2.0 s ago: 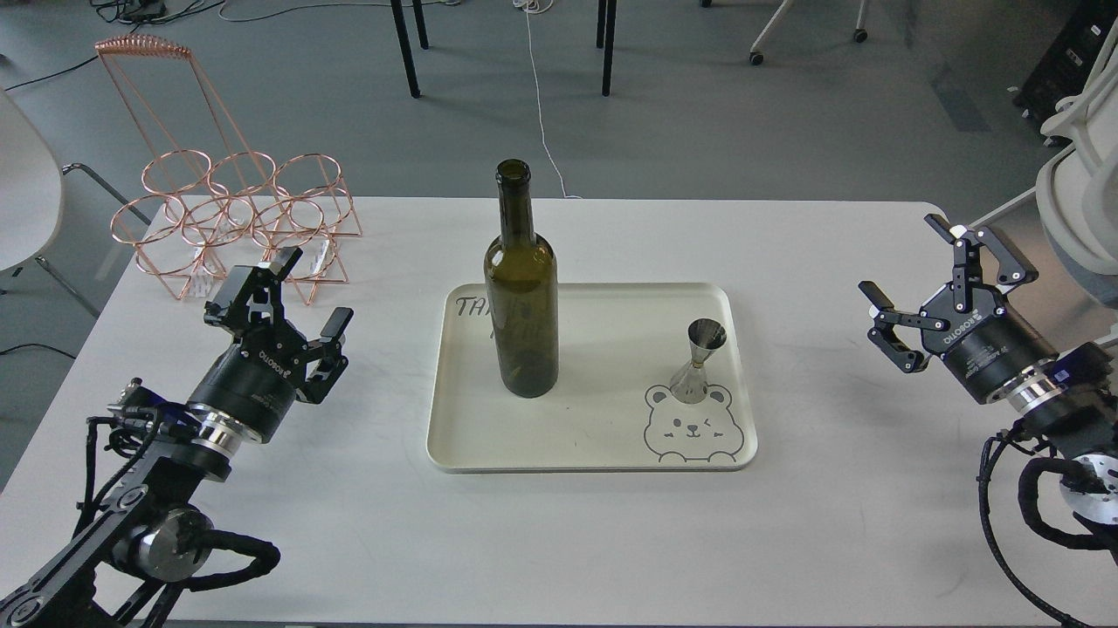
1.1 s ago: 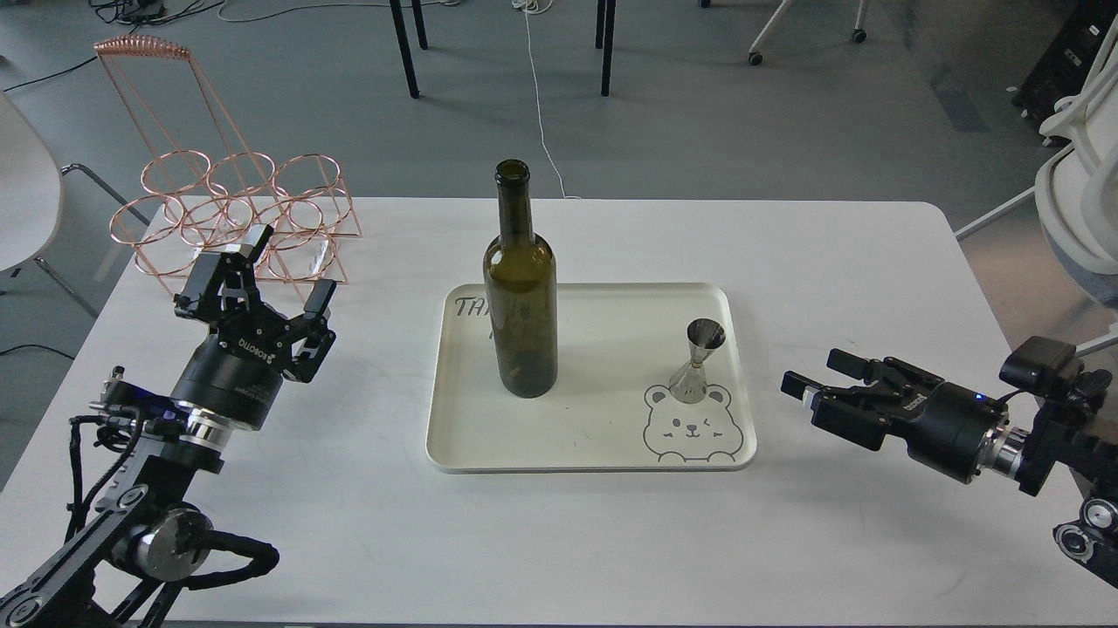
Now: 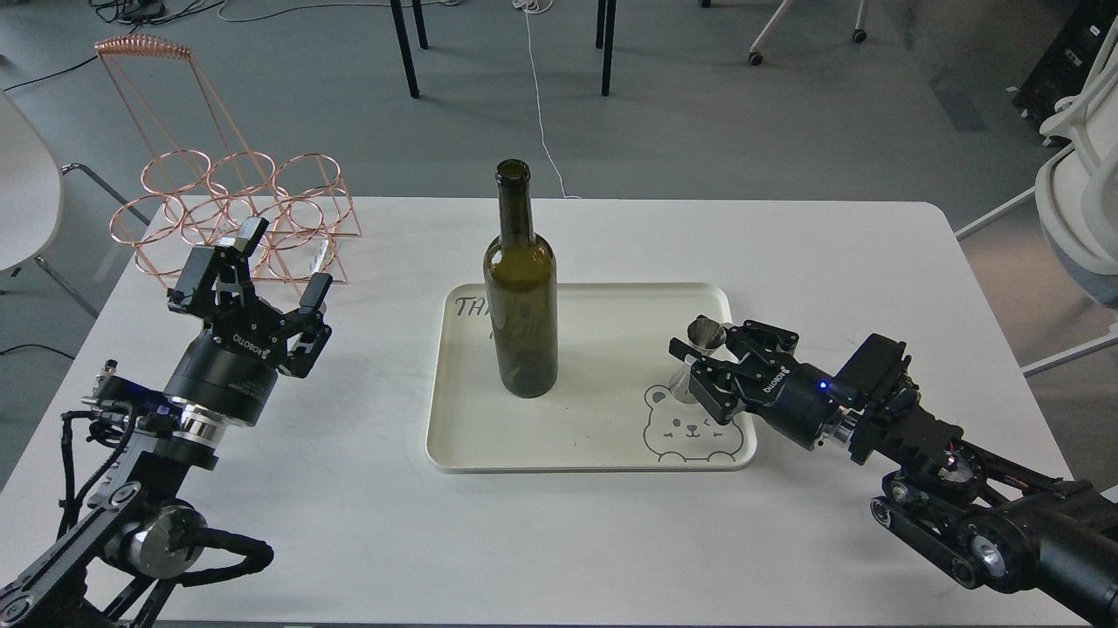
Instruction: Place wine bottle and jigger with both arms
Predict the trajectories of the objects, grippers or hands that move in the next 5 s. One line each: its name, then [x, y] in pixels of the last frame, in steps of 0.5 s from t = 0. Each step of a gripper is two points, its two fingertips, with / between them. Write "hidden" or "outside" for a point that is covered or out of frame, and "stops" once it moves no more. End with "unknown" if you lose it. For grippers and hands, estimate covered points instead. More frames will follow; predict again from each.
steel jigger: [697, 359] [756, 326] [890, 312] [888, 327] [867, 337] stops
robot's left gripper: [259, 220]/[323, 270] [258, 217]/[321, 268] [264, 215]/[328, 266] [267, 213]/[331, 264] [266, 213]/[331, 264] [268, 213]/[332, 264] [306, 203]/[340, 252] [444, 216]/[406, 193] [524, 217]/[479, 170] [565, 203]/[538, 175] [550, 165]/[546, 160]
robot's right gripper: [677, 337]/[687, 329] [734, 279]/[743, 273] [867, 266]/[878, 263] [871, 279]/[891, 277] [852, 283]/[893, 280] [896, 322]/[947, 314] [946, 270]/[965, 306] [948, 197]/[905, 266] stops

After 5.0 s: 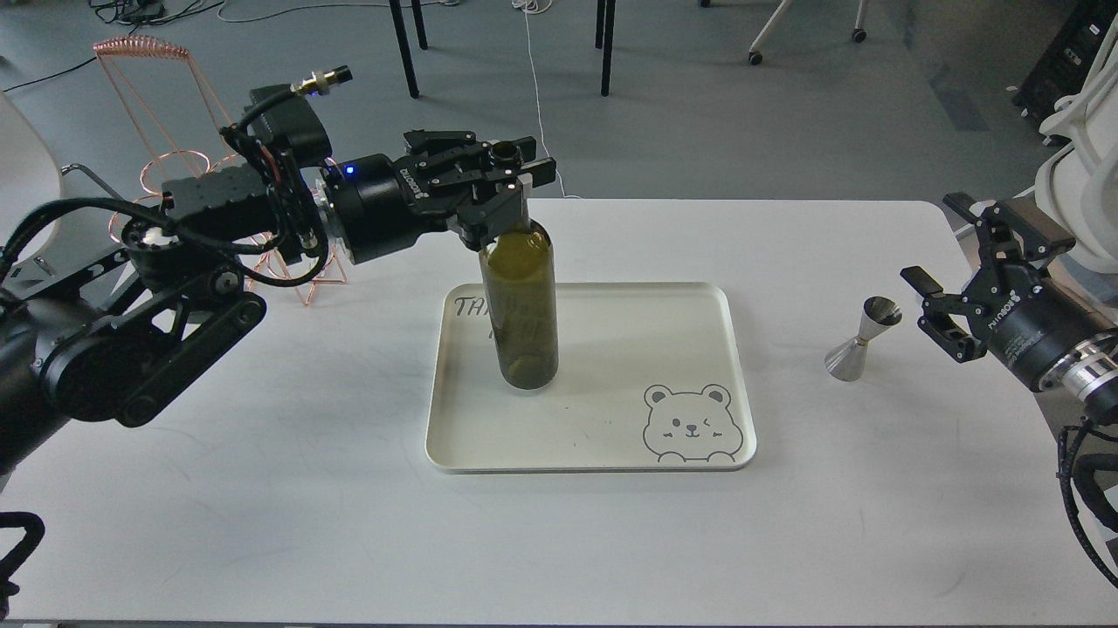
dark green wine bottle: [519, 279] [421, 92] [269, 60] [262, 79] [254, 98] [253, 117] [252, 138] [257, 161] [267, 180] [272, 194] [272, 194]
robot's left gripper: [548, 151]/[543, 147] outside outside outside outside outside outside [238, 23]/[227, 19] [260, 52]/[239, 45] [276, 66]/[222, 49] outside

